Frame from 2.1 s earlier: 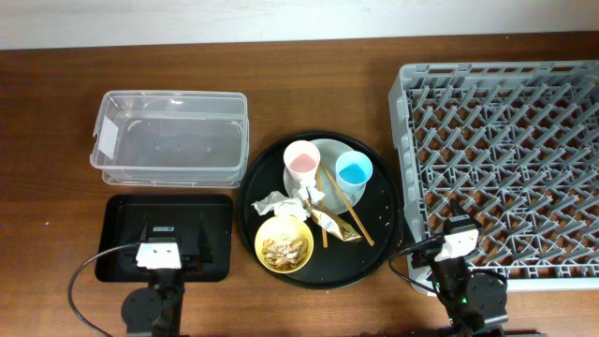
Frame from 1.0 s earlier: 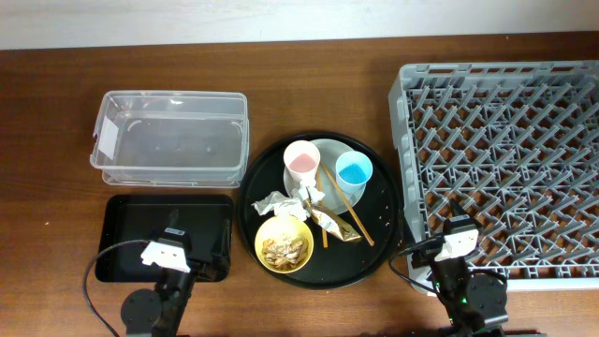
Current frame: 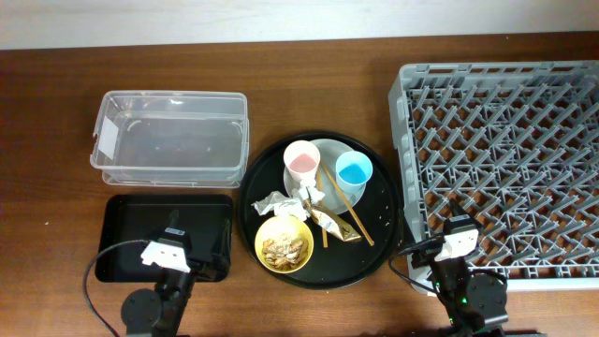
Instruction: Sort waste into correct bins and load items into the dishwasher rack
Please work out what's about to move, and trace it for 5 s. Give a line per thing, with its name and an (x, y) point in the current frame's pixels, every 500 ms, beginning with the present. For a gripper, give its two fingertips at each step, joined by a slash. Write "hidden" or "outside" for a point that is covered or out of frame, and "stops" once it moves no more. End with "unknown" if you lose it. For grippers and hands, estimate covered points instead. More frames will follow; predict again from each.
large crumpled white napkin: (280, 205) (280, 205) (280, 205) (280, 205) (280, 205) (280, 205) (280, 205) (280, 205) (280, 203) (273, 201) (270, 199)
robot's left gripper: (179, 210)/(226, 220) (179, 210)/(226, 220) (185, 210)/(232, 223) (171, 207)/(223, 222) (194, 187)/(225, 190) (244, 208)/(272, 215) (254, 203)/(281, 210) (262, 203)/(290, 211) (265, 200)/(292, 207) (276, 207)/(276, 207) (264, 163)/(264, 163)

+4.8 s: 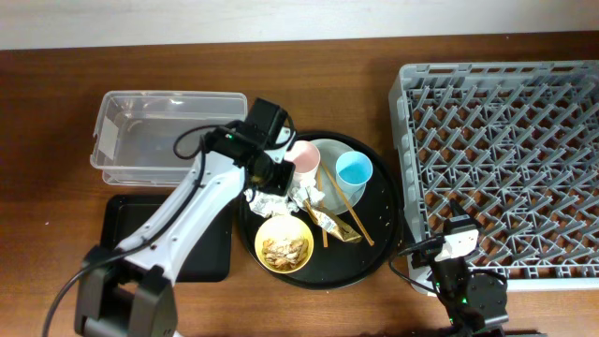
robot's left gripper: (278, 183)/(278, 183) (221, 150)/(221, 150) (179, 143)/(184, 142) (229, 188)/(255, 188) (268, 208)/(292, 208) (264, 206)/(289, 205) (274, 210)/(279, 210) (274, 170)/(274, 170) (201, 129)/(201, 129) (168, 147)/(201, 135) (214, 154)/(248, 145)

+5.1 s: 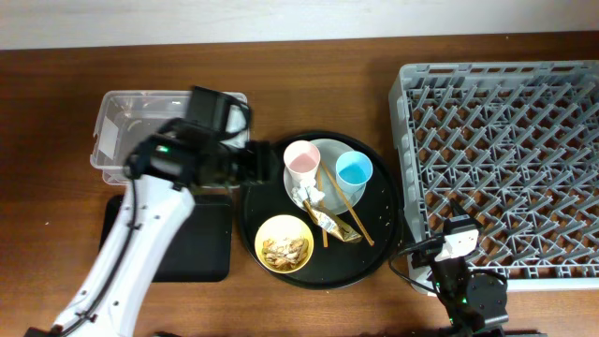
gold foil wrapper: (333, 222) (333, 222) (333, 222) (333, 220) (333, 219) (334, 216) (336, 208) (338, 201) hidden hidden hidden
robot's left gripper: (244, 170)/(279, 167) (300, 204)/(334, 211) (305, 210)/(331, 217) (317, 214)/(317, 214) (300, 208)/(335, 212) (309, 209)/(342, 207) (320, 209)/(326, 209) (324, 200)/(324, 200) (232, 141)/(232, 141) (160, 143)/(180, 128) (171, 149)/(215, 131)

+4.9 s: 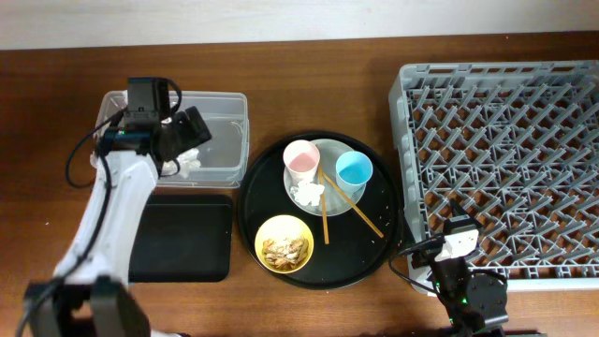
small crumpled white napkin: (308, 194) (308, 194) hidden hidden hidden hidden hidden hidden hidden (210, 151) hidden
robot's left gripper: (159, 148)/(201, 128) (238, 178)/(288, 178) (280, 199)/(326, 207) (295, 198)/(313, 202) (299, 193)/(316, 197) (304, 198)/(304, 198) (250, 150)/(250, 150) (182, 135)/(211, 127) (199, 144)/(212, 142) (201, 146)/(242, 145) (219, 153)/(267, 161)

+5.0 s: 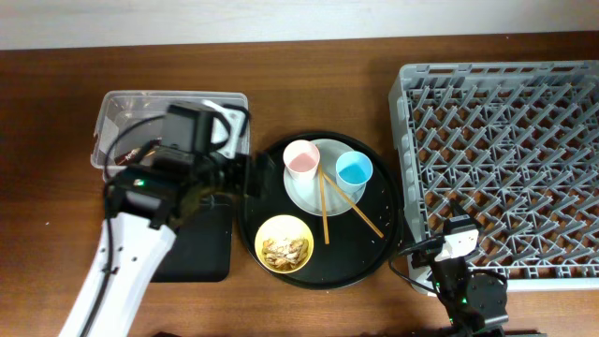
yellow bowl: (284, 243) (284, 243) (284, 243) (284, 243) (284, 243) (284, 243) (283, 242) (280, 234) (264, 222) (205, 215) (179, 205)
food scraps: (284, 252) (284, 252) (284, 252) (284, 252) (284, 252) (284, 252) (284, 251) hidden hidden (204, 222) (173, 214)
robot's left gripper: (223, 156)/(270, 166) (277, 205)/(320, 223) (289, 223)/(334, 240) (291, 237)/(334, 253) (305, 246)/(318, 250) (304, 246)/(316, 250) (306, 245)/(311, 247) (305, 242)/(305, 242) (290, 232)/(290, 232) (233, 211)/(233, 211) (190, 202)/(190, 202)

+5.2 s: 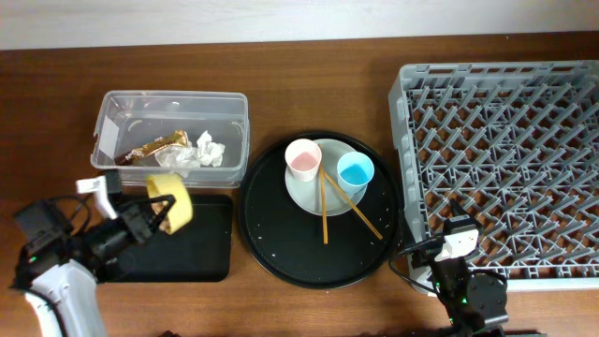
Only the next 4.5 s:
yellow bowl: (170, 202) (167, 195) (171, 198) (176, 202) (181, 205) (186, 207) (195, 214) (227, 211) (264, 217) (278, 225)
food scraps: (163, 212) (161, 207) (163, 219) (165, 234) stops
robot's left gripper: (174, 198)/(174, 198) (165, 192)/(165, 192) (166, 197)/(166, 197) (169, 195)/(169, 195) (172, 198)/(172, 198) (174, 200)/(174, 200) (182, 204)/(182, 204) (232, 211)/(232, 211) (295, 219)/(295, 219) (306, 227)/(306, 227)

